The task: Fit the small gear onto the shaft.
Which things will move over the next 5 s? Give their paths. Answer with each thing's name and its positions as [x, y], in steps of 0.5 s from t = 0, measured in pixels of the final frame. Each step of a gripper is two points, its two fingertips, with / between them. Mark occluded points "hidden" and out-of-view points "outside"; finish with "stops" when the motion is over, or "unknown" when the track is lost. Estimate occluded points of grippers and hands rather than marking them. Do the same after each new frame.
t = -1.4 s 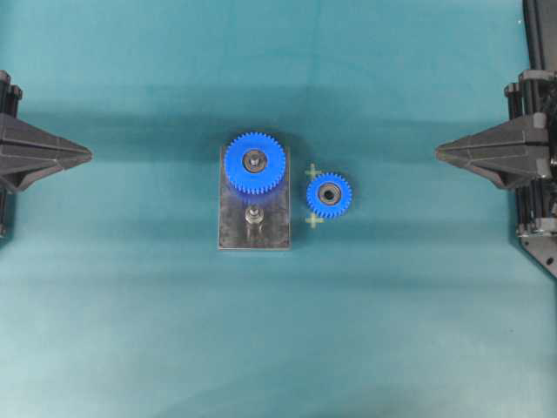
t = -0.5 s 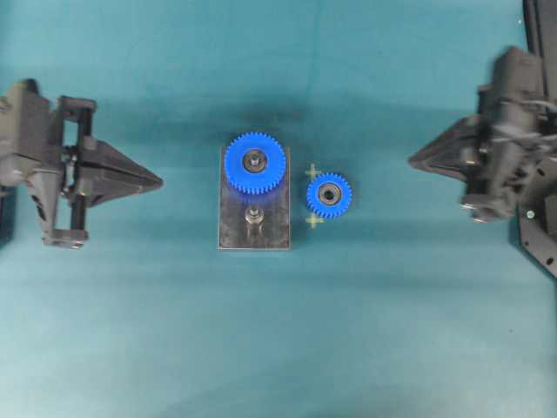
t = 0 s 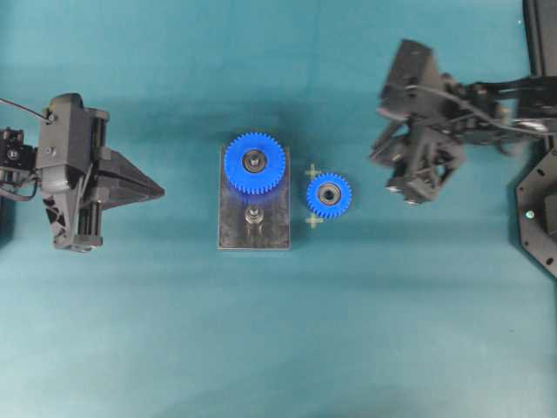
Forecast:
small blue gear: [329, 195] [329, 195] [329, 195] [328, 194] [323, 188] [298, 189] [262, 199] [257, 207] [255, 210] stops
robot's right gripper: [374, 165]/[380, 150] [343, 185]/[360, 142] [332, 195]/[348, 154] [331, 199]/[347, 159] [334, 190]/[340, 172] [304, 178]/[312, 159] [259, 192]/[265, 172] [258, 200]/[264, 180] [256, 204]/[263, 185] [256, 214]/[269, 178] [242, 191]/[245, 182]

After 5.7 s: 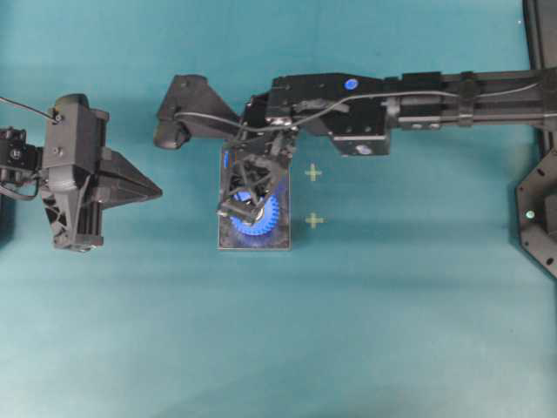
robot's right gripper: [248, 182]/[248, 182] [293, 199]/[293, 199] [245, 190]/[245, 190] [270, 190]/[270, 190] [262, 197]/[262, 197] [247, 187]/[247, 187] [291, 205]/[291, 205] [296, 194]/[296, 194] [306, 200]/[306, 200] [301, 199]/[301, 199] [298, 200]/[298, 200]

